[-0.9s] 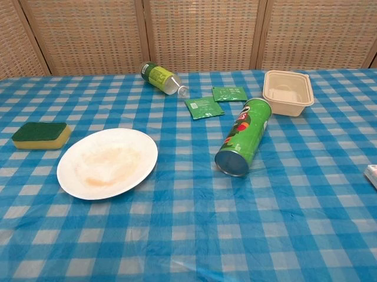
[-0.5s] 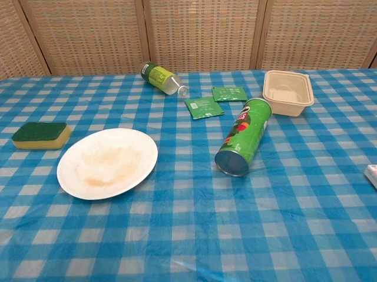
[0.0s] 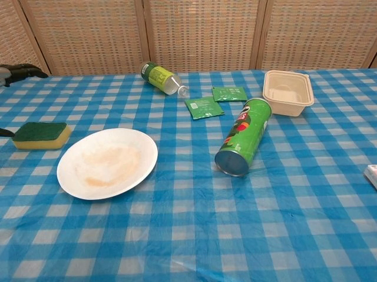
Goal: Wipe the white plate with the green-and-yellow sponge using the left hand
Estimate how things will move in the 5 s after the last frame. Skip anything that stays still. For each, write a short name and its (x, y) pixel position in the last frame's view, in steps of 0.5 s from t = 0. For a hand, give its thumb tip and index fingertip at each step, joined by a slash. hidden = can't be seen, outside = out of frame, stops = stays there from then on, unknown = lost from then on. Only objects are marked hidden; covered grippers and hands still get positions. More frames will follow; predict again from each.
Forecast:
green-and-yellow sponge: (41, 136) (41, 136) (40, 136) (40, 129) (62, 118) (101, 138) (111, 149) (103, 162) (100, 173) (90, 150) (86, 161)
left robot hand: (14, 135)/(47, 76) (43, 143)/(69, 105) (52, 145)/(70, 118) (57, 135)/(68, 115) (78, 119)/(86, 100) (114, 131)/(119, 112) (121, 139)/(125, 119) (112, 152)/(117, 132) (110, 163)/(115, 143) (96, 137)/(102, 118) (95, 149)/(100, 131)

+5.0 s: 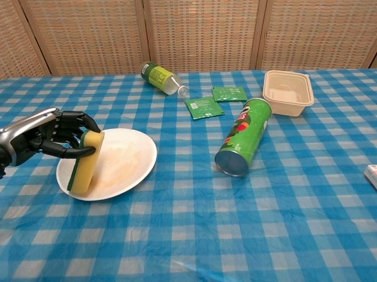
green-and-yellow sponge: (86, 162) (88, 172) (90, 161) (103, 162) (108, 173) (99, 153) (88, 153) (91, 164) (85, 148) (67, 129) (50, 127)
left robot hand: (95, 150)/(100, 132) (100, 160)/(104, 143) (100, 149)/(104, 130) (115, 151)/(118, 133) (120, 162)/(124, 144) (109, 141)/(112, 123) (98, 142)/(101, 125) (104, 155)/(108, 137) (96, 137)/(100, 119) (81, 122)/(85, 105) (59, 126)/(69, 91)

